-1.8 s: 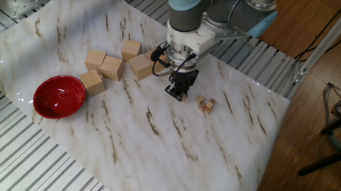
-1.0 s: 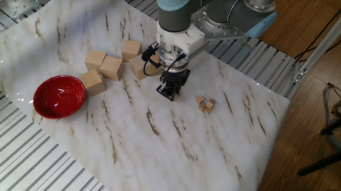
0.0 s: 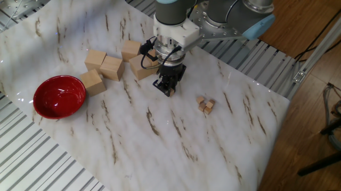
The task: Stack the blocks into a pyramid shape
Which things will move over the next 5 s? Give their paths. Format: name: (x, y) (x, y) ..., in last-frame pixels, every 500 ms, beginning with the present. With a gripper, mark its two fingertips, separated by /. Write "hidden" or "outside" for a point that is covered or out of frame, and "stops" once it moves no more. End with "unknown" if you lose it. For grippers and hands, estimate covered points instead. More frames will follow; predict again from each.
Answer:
small wooden cube: (171, 92) (171, 91) (170, 90) (170, 89) (169, 88) (168, 91) (168, 93) (167, 94) (163, 94) (158, 93) (154, 95)
gripper: (171, 93)/(170, 94) (171, 91)/(170, 92) (171, 91)/(170, 92) (171, 89)/(170, 90) (171, 89)/(169, 90) (169, 93)/(169, 93) (169, 95)/(169, 95) (168, 95)/(168, 95) (164, 95)/(164, 95) (159, 94)/(159, 94) (153, 96)/(153, 96)

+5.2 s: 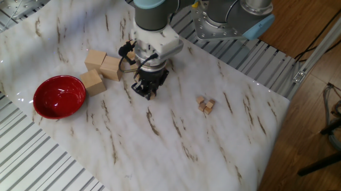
small wooden cube: (152, 96) (147, 100) (147, 103) (147, 106) stops
gripper: (151, 97)/(151, 97) (146, 100)/(146, 100) (145, 105)/(145, 105) (146, 108)/(146, 108) (146, 109)/(146, 109) (146, 109)/(145, 110) (147, 107)/(142, 111) (148, 106)/(142, 112) (148, 105)/(140, 113) stops

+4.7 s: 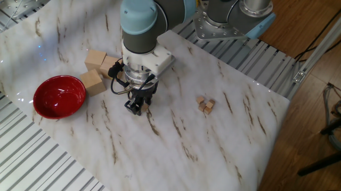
gripper: (149, 104)/(139, 114) (149, 100)/(139, 111) (152, 96)/(140, 105) (160, 97)/(147, 104) (178, 102)/(164, 106) (192, 104)/(178, 105) (201, 108)/(187, 106) (206, 112)/(194, 108) (205, 114)/(194, 110) (200, 112)/(188, 108) (194, 112)/(185, 108)

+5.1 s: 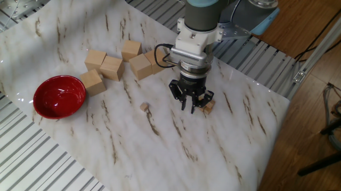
gripper: (194, 111)/(185, 108) (190, 110)/(182, 107) (193, 110)/(186, 108) (198, 112)/(190, 110) (200, 109)/(193, 107) (209, 110)/(203, 107) (208, 111)/(201, 107) (205, 109)/(195, 103) (206, 110)/(198, 105) (209, 109)/(202, 104) (213, 109)/(205, 104)

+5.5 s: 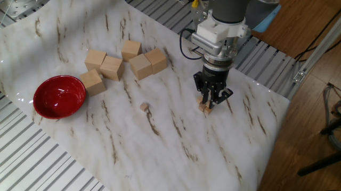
small wooden cube: (210, 105) (210, 105) (210, 105) (209, 105) (209, 105) (210, 105) (209, 105) (202, 105) (194, 105) (185, 106) (179, 105)
gripper: (213, 107)/(205, 102) (213, 108)/(205, 102) (215, 109)/(207, 104) (214, 108)/(208, 104) (212, 108)/(209, 105) (213, 108)/(210, 106) (212, 108)/(209, 106) (208, 108)/(206, 107) (197, 108)/(195, 107) (187, 109)/(184, 108) (177, 108)/(176, 108)

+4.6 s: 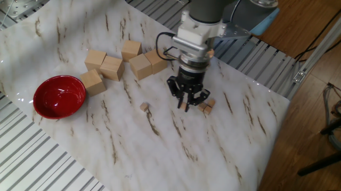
small wooden cube: (183, 106) (178, 105) (172, 103) (168, 102) (166, 103) (164, 106) (164, 107) (160, 108) (152, 110) (152, 113) (151, 117)
gripper: (185, 109)/(183, 108) (176, 108)/(176, 107) (172, 106)/(171, 105) (169, 105)/(169, 105) (167, 106)/(166, 106) (165, 109)/(165, 109) (164, 111)/(164, 111) (161, 111)/(160, 111) (154, 112)/(154, 112) (152, 114)/(152, 114) (152, 119)/(151, 119)

